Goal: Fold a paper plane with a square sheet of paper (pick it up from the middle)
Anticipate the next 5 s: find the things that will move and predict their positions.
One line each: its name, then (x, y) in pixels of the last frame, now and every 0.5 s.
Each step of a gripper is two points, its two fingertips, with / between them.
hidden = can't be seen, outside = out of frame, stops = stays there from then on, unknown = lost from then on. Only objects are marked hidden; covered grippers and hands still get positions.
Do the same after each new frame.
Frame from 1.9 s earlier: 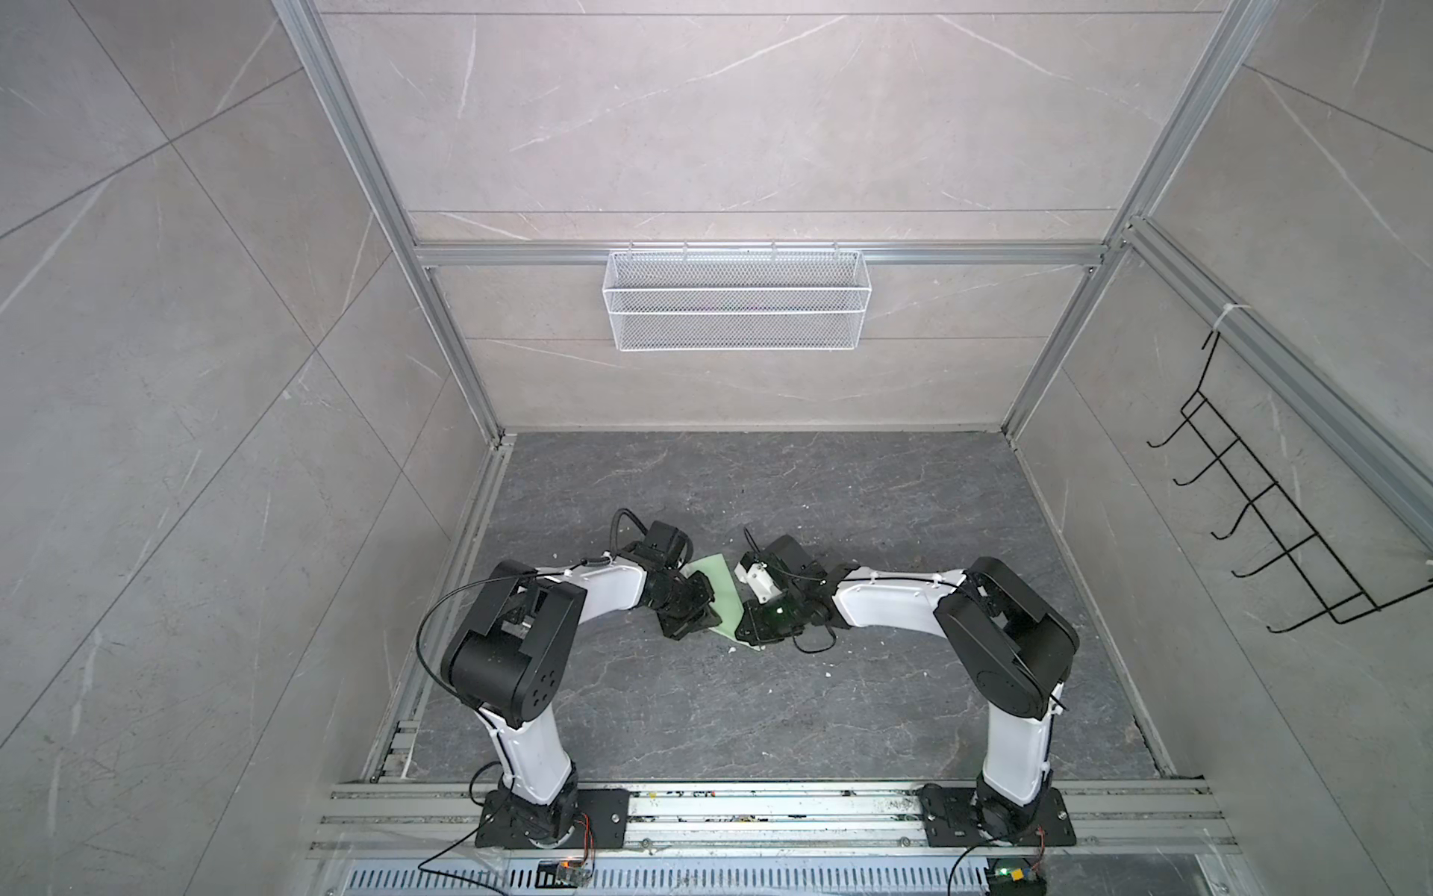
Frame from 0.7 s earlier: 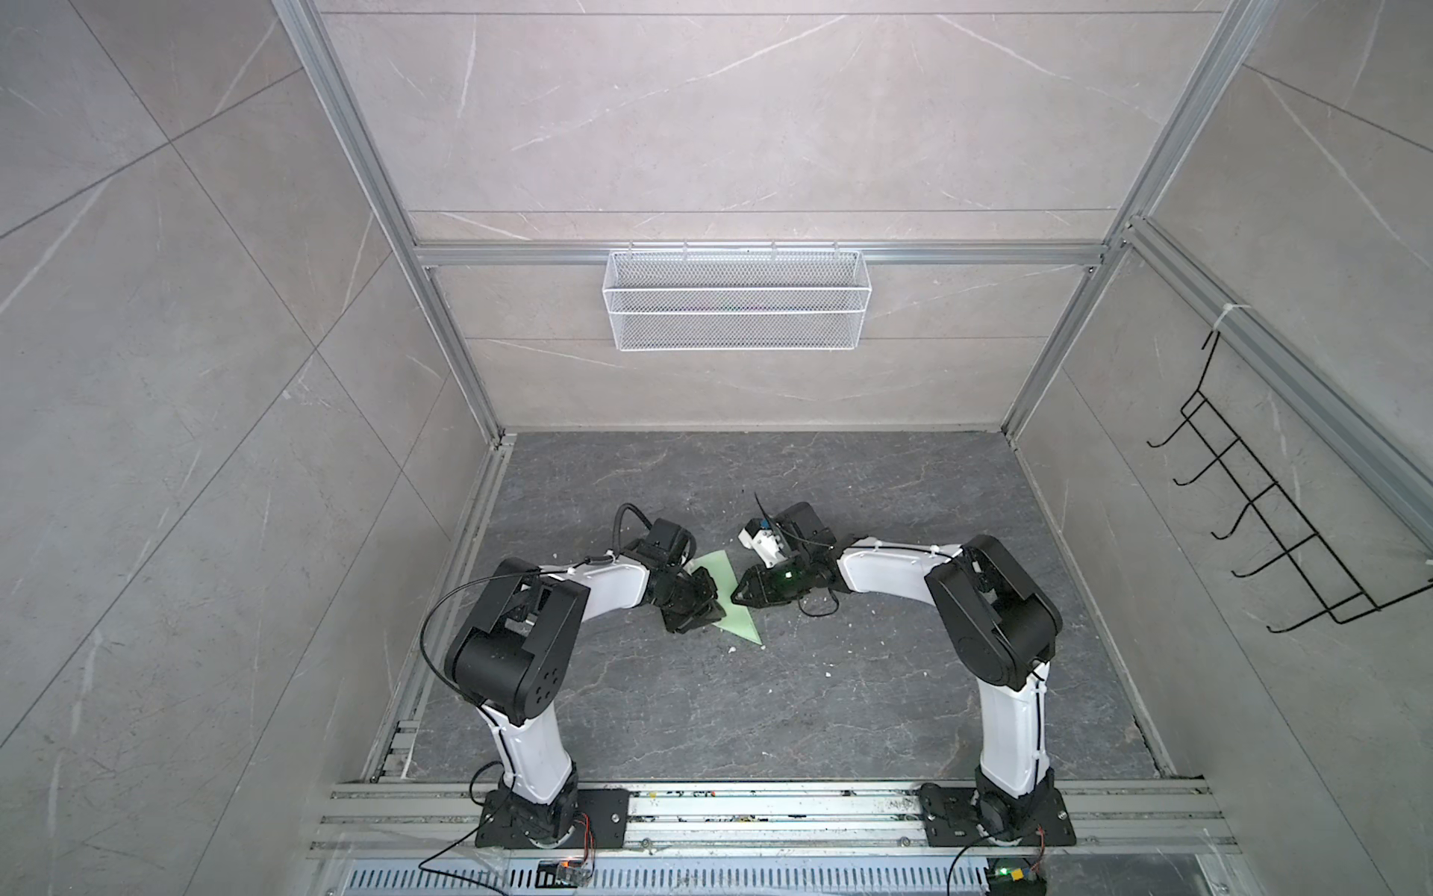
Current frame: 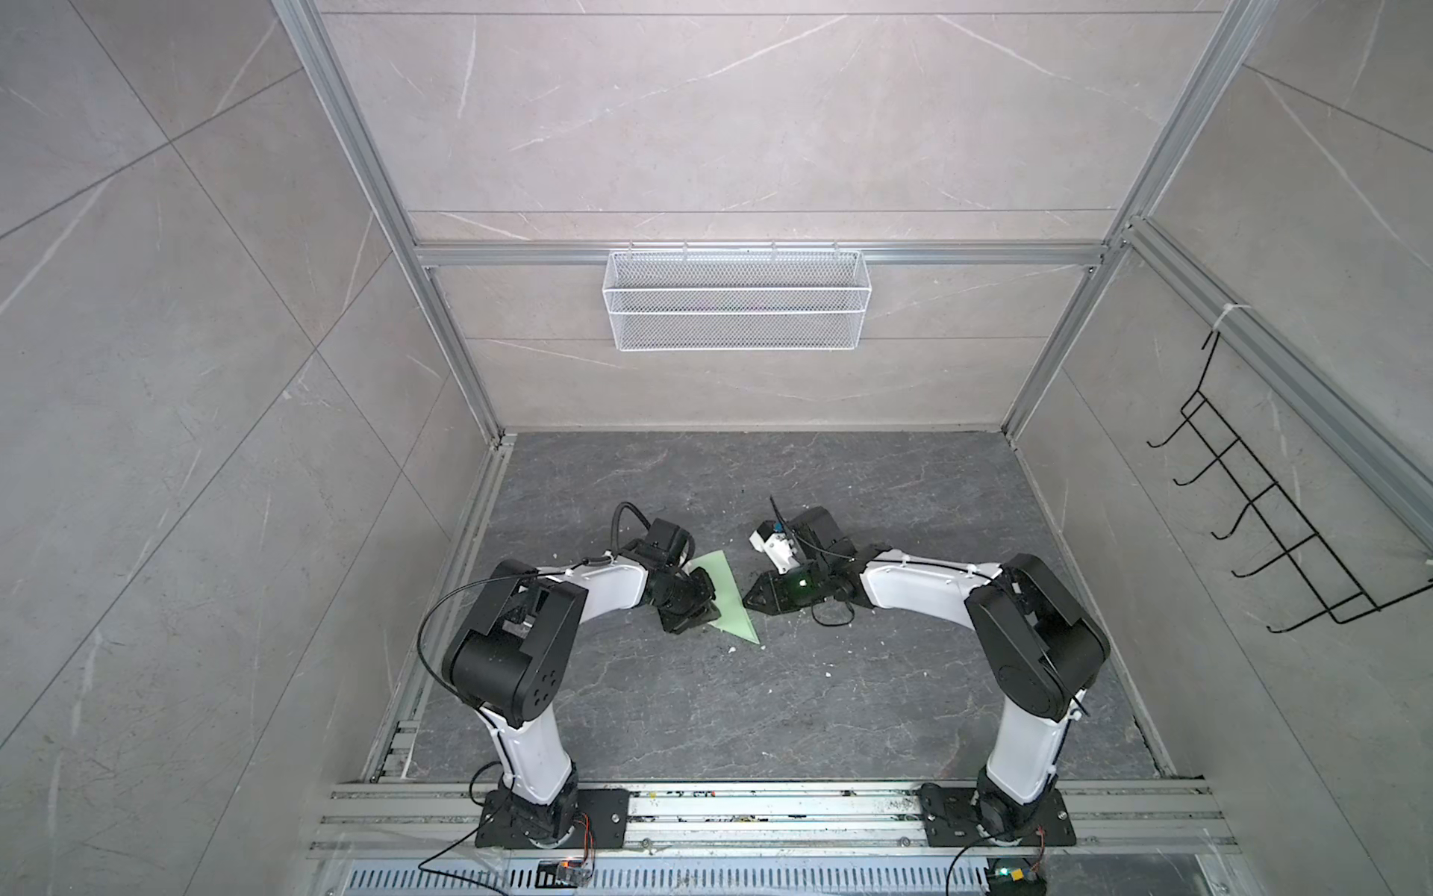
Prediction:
robot's right gripper: (743, 604)/(749, 603) (737, 631)/(739, 631) (742, 634)/(744, 634) (743, 634)/(744, 634) (742, 634)/(744, 634) (727, 620)/(728, 620) (733, 632)/(734, 632) (746, 635)/(748, 635) (769, 638)/(774, 638) (738, 629)/(742, 629) (739, 630)/(744, 630)

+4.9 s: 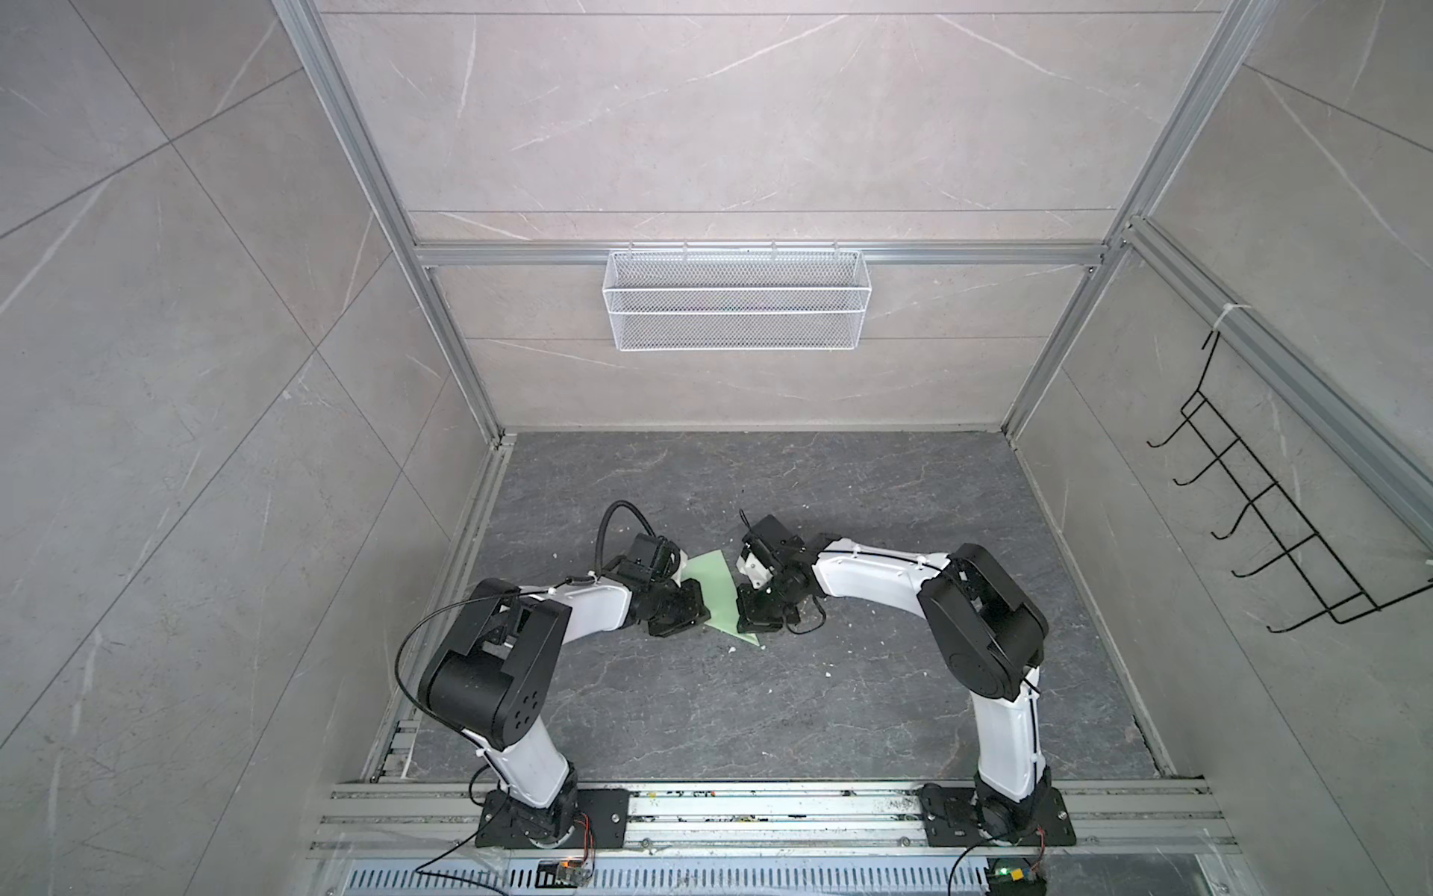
robot's left gripper: (705, 617)/(708, 616) (696, 616)/(707, 610) (676, 606)/(693, 598) (709, 615)/(710, 615) (708, 616)/(708, 616) (708, 615)/(708, 615) (707, 615)/(707, 615) (706, 615)/(707, 615) (683, 591)/(704, 578) (671, 623)/(699, 600) (672, 616)/(699, 591)
robot's right gripper: (739, 630)/(743, 630) (739, 630)/(744, 630) (739, 629)/(744, 630) (740, 628)/(744, 628) (723, 617)/(724, 617) (724, 629)/(725, 629) (740, 639)/(741, 639) (774, 644)/(775, 644) (744, 598)/(766, 592) (719, 601)/(734, 589) (724, 599)/(727, 597)

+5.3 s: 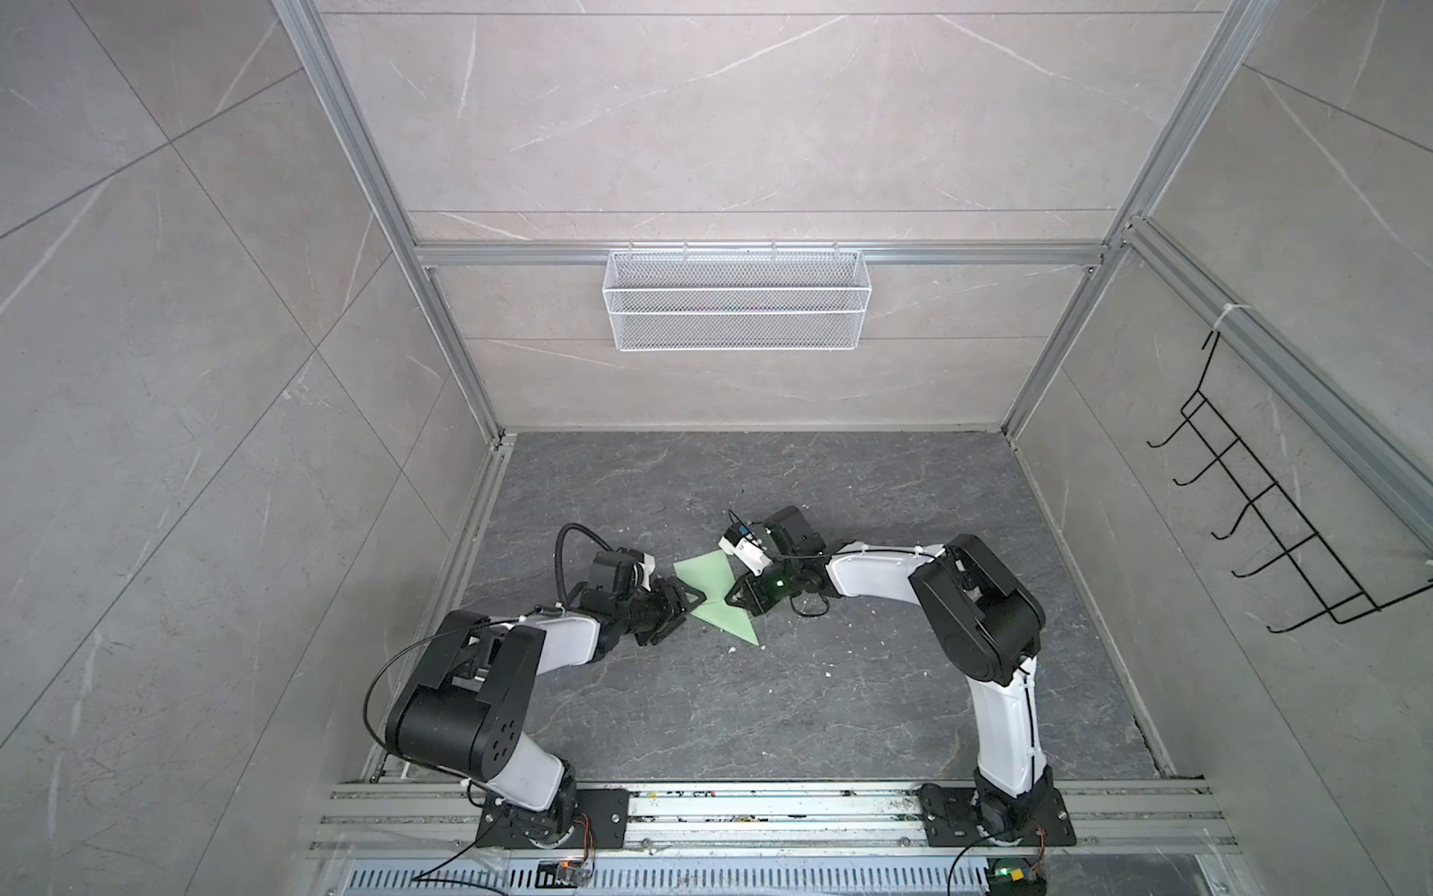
robot's left gripper: (686, 617)/(704, 597) (696, 611)/(706, 598) (701, 605)/(708, 596) (708, 589)/(708, 589) (709, 593)/(709, 593) (706, 605)/(706, 605) (703, 605)/(704, 604) (680, 592)/(693, 572) (690, 602)/(699, 591) (711, 597)/(714, 593) (716, 601)/(725, 590)
robot's right gripper: (726, 601)/(729, 599) (728, 598)/(730, 596) (727, 598)/(730, 596) (738, 587)/(757, 576) (727, 621)/(745, 597) (720, 629)/(731, 611) (723, 627)/(730, 616) (731, 627)/(731, 626) (737, 616)/(738, 615) stops

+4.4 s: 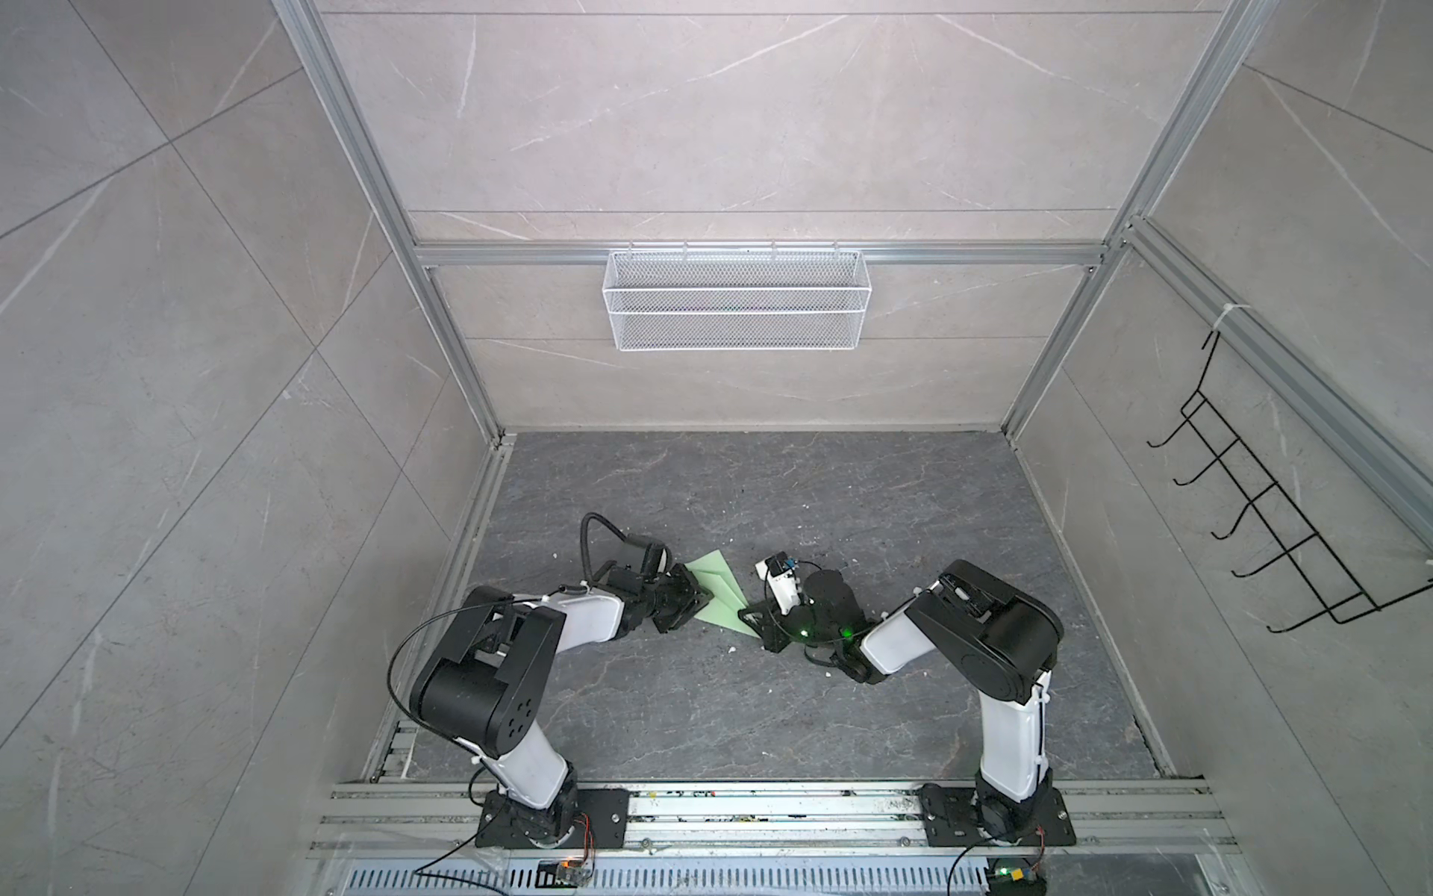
robot's left gripper: (708, 600)/(712, 595) (714, 601)/(723, 591) (716, 601)/(726, 590) (716, 602)/(724, 594) (727, 585)/(730, 582) stops

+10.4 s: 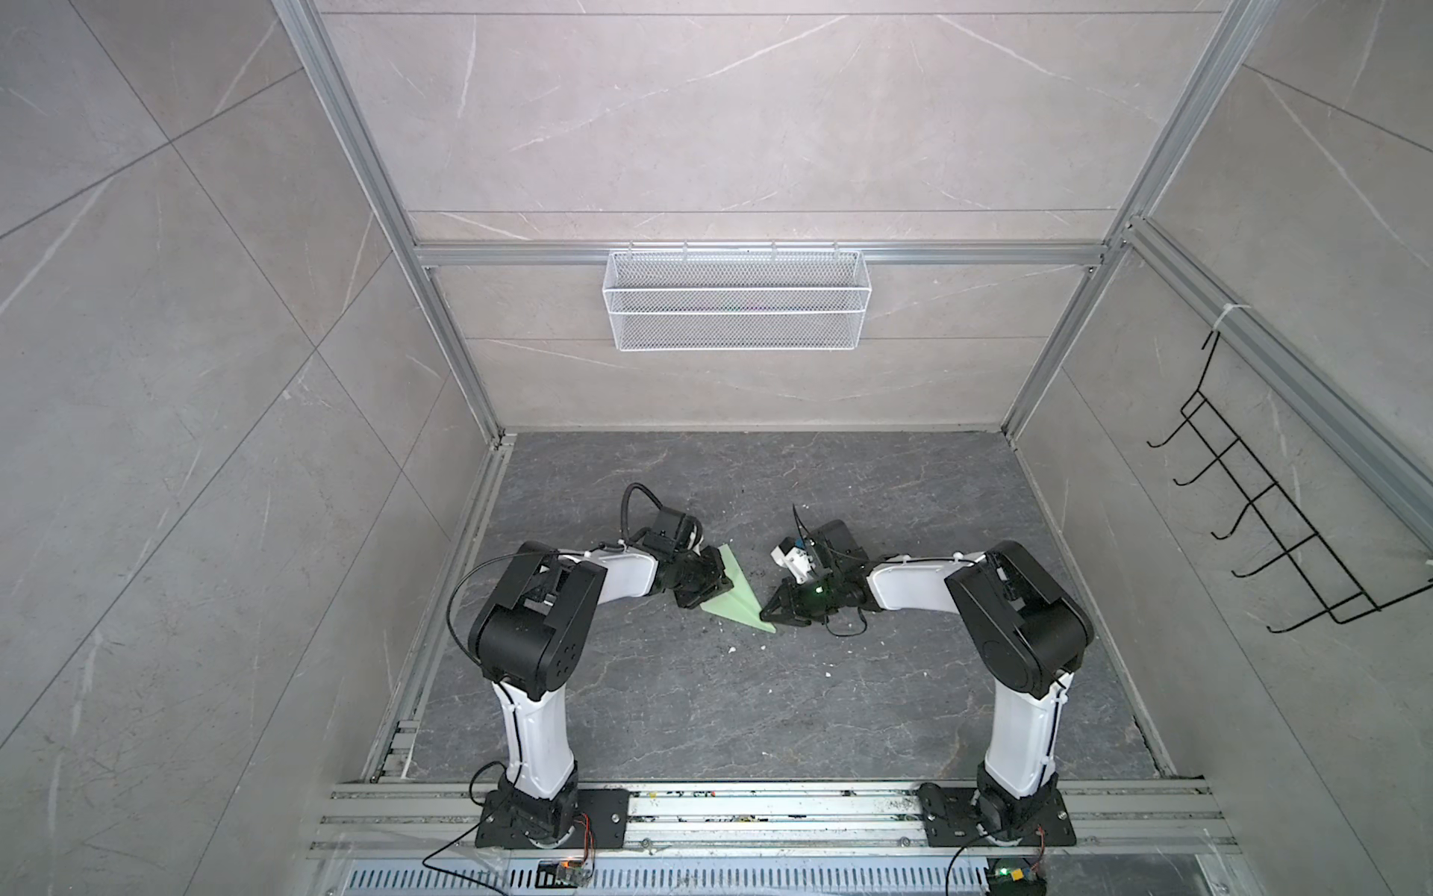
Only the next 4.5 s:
robot's left gripper: (730, 586)/(730, 586) (730, 586)/(730, 586) (730, 586)/(730, 586) (730, 585)/(730, 585) (709, 577)/(712, 575) (688, 566)/(695, 558) (657, 552)/(668, 543) (708, 574)/(710, 572) stops
robot's right gripper: (761, 618)/(763, 618) (777, 632)/(778, 632) (741, 592)/(743, 592) (749, 613)/(753, 612) (749, 614)/(753, 613) (750, 614)/(753, 613) (749, 614)/(753, 612) (748, 613)/(753, 611) (740, 602)/(743, 599) (731, 594)/(733, 593)

